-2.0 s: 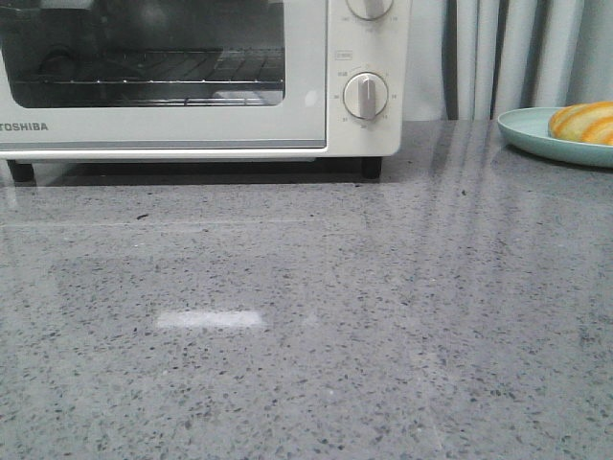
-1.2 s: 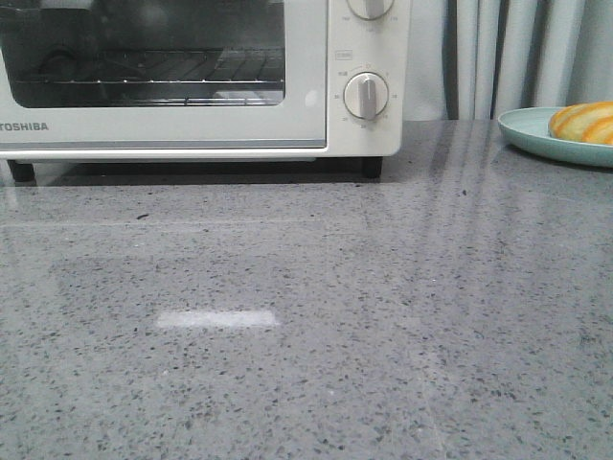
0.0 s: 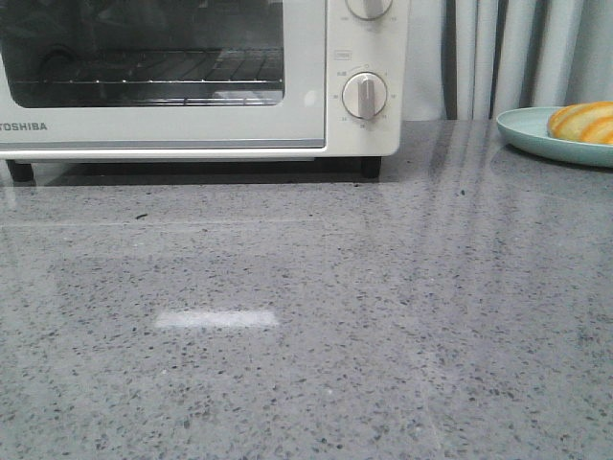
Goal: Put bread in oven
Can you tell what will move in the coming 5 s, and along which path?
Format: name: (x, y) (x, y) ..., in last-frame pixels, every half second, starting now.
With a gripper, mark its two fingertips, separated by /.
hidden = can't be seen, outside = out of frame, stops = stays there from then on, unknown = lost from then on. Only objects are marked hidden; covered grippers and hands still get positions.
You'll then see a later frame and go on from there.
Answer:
oven door with glass window: (156, 61) (156, 61) (156, 61) (156, 61) (156, 61) (156, 62) (155, 65) (158, 97) (154, 174) (153, 190) (153, 190)
left gripper: outside outside outside outside outside outside outside (76, 78)/(64, 118) (52, 214)/(34, 244) outside outside

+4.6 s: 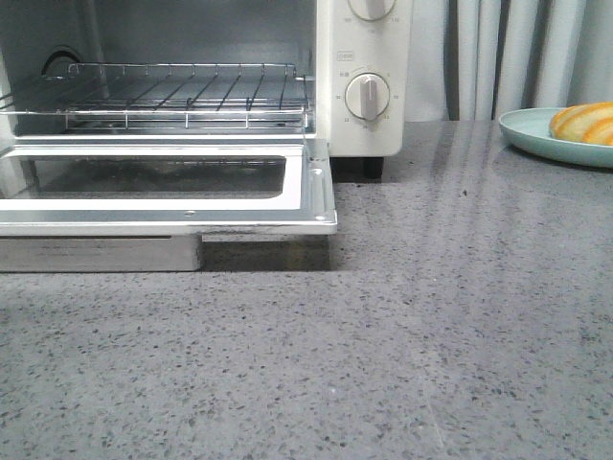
golden croissant bread: (596, 124) (596, 124) (596, 124) (596, 124) (595, 122) (593, 121) hidden (120, 0) (112, 46) (153, 36) (149, 49)
right gripper: outside outside outside (582, 120)/(600, 111) (585, 143)/(596, 131) (601, 143)/(596, 129) outside outside (136, 67)/(120, 54) (175, 54)/(144, 43) (143, 47)/(119, 30)

